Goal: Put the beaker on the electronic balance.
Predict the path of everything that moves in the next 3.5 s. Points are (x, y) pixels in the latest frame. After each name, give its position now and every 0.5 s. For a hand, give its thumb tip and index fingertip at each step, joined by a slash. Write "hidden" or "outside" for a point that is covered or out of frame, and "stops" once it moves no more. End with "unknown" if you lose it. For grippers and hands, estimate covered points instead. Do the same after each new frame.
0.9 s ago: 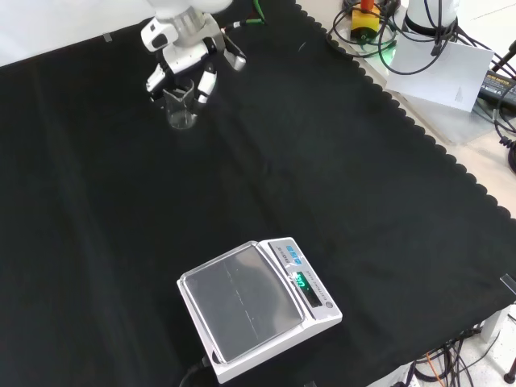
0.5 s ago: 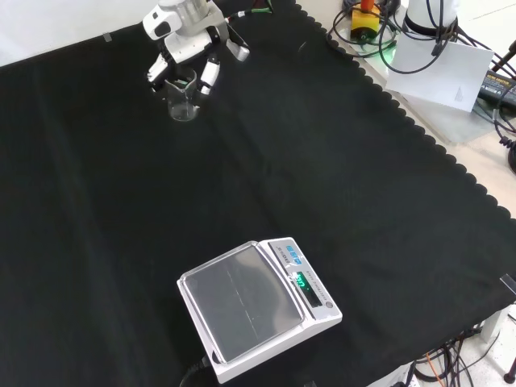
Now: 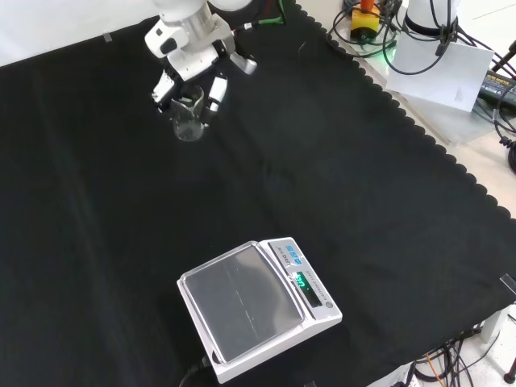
clear glass beaker: (188, 115) (199, 146) (218, 182) (231, 215) (231, 246) (231, 261) stops
five-fingered robot hand: (206, 122)/(168, 114) (218, 154)/(177, 146) (241, 189)/(197, 188) (257, 223)/(213, 227) (256, 250)/(214, 260) (255, 267)/(213, 277) (260, 269)/(197, 289) (268, 256)/(196, 280)

